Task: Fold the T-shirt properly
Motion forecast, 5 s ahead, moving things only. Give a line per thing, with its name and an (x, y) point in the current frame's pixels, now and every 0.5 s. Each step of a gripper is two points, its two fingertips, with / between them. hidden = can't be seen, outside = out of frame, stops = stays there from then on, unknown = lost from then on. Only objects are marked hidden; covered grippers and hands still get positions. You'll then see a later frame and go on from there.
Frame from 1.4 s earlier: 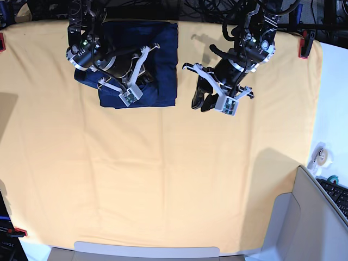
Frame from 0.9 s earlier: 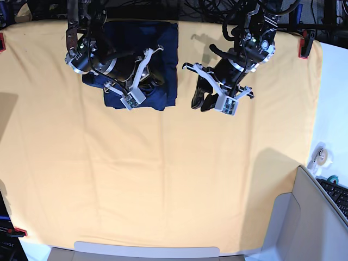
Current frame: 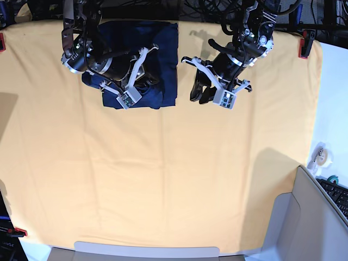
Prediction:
robot's left gripper: (200, 103)/(193, 100) (200, 103)/(193, 101) (200, 103)/(193, 101) (200, 102)/(193, 100) (200, 101)/(193, 99) (200, 99)/(194, 97) (200, 74)/(193, 71) (199, 59)/(192, 57) (199, 57)/(193, 55) (200, 54)/(194, 53) (200, 54)/(194, 53)
robot's right gripper: (155, 75)/(155, 75) (155, 73)/(155, 73) (155, 73)/(155, 73) (155, 73)/(155, 73) (155, 73)/(155, 73) (155, 71)/(155, 71) (155, 69)/(155, 69) (155, 69)/(155, 69) (138, 78)/(138, 78) (74, 83)/(74, 83) (79, 79)/(79, 79)

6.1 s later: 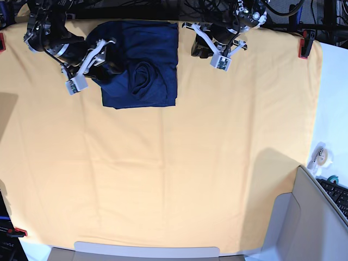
navy blue T-shirt: (135, 64) (135, 64) (135, 64) (136, 64) (140, 64) (147, 62) (150, 62) stops
robot's right gripper: (117, 68)/(117, 68) (161, 54)/(161, 54) (115, 79)/(115, 79) (104, 73)/(104, 73) (124, 67)/(124, 67) (162, 51)/(162, 51) (166, 46)/(166, 46) (170, 46)/(170, 46) (170, 46)/(170, 46) (166, 47)/(166, 47) (173, 53)/(173, 53)

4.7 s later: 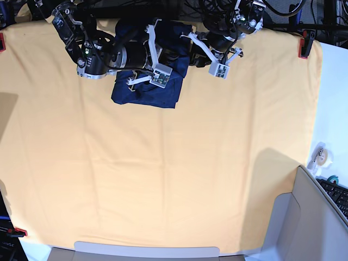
robot's left gripper: (198, 61)/(192, 60) (198, 61)/(192, 60) (198, 61)/(192, 60) (198, 61)/(192, 60) (199, 61)/(192, 60) (199, 62)/(193, 60) (227, 75)/(220, 74) (180, 84)/(178, 83) (128, 51)/(126, 48) (145, 50)/(143, 47) (157, 27)/(155, 25)
robot's right gripper: (170, 51)/(170, 51) (173, 53)/(173, 53) (172, 54)/(172, 54) (171, 54)/(171, 54) (172, 53)/(172, 53) (175, 54)/(175, 54) (160, 97)/(160, 97) (118, 98)/(118, 98) (120, 92)/(120, 92) (124, 87)/(124, 87) (144, 86)/(130, 94)

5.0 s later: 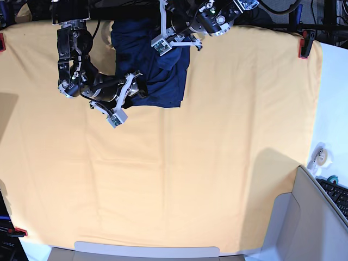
robot's left gripper: (157, 27)/(155, 25) (158, 25)/(156, 22) (158, 27)/(155, 24) (162, 31)/(160, 29) (166, 32)/(164, 30) (178, 50)/(175, 48) (186, 44)/(175, 38) (197, 51)/(187, 46) (197, 40)/(186, 34) (192, 43)/(179, 36) (191, 48)/(179, 42)
robot's right gripper: (144, 86)/(130, 94) (141, 91)/(131, 97) (126, 94)/(109, 102) (122, 89)/(107, 95) (136, 86)/(123, 90) (130, 87)/(127, 88) stops

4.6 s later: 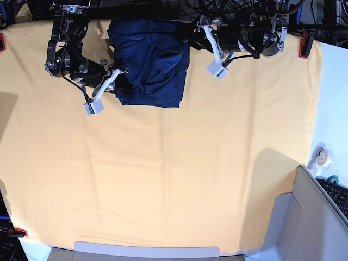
navy blue T-shirt: (150, 61) (150, 61) (150, 61) (150, 61) (151, 66) (147, 69) (144, 72) (142, 75) (146, 75) (150, 76) (150, 76)
robot's left gripper: (191, 43)/(178, 36) (192, 50)/(179, 45) (184, 48)/(172, 42) (179, 43)/(178, 43) (186, 58)/(185, 58) (182, 77)/(181, 77) (178, 95)/(177, 94) (170, 104)/(169, 103) (169, 111)/(168, 111) (169, 108)/(168, 107) (176, 111)/(169, 108)
robot's right gripper: (130, 85)/(128, 85) (130, 85)/(128, 85) (130, 85)/(127, 85) (130, 85)/(127, 86) (123, 82)/(120, 83) (104, 64)/(104, 64) (107, 53)/(105, 52) (115, 58)/(113, 58) (132, 56)/(129, 57) (130, 55)/(128, 56) (134, 54)/(123, 57)

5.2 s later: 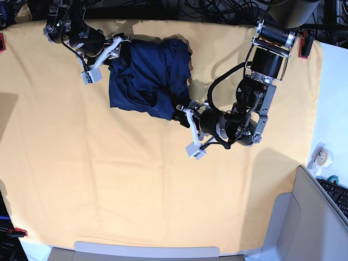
robot's left gripper: (178, 117)/(170, 113) (189, 118)/(181, 114) (191, 115)/(183, 111) (201, 106)/(199, 103) (184, 79)/(183, 78) (183, 78)/(182, 78) (183, 71)/(183, 71) (186, 72)/(186, 72) (189, 70)/(188, 70) (186, 75)/(185, 74) (180, 84)/(180, 83)
robot's right gripper: (134, 56)/(122, 59) (131, 65)/(120, 68) (127, 72)/(115, 76) (107, 77)/(100, 79) (123, 77)/(123, 77) (126, 91)/(126, 91) (127, 120)/(127, 120) (124, 90)/(124, 90) (118, 104)/(118, 104) (99, 111)/(99, 111) (112, 79)/(112, 79)

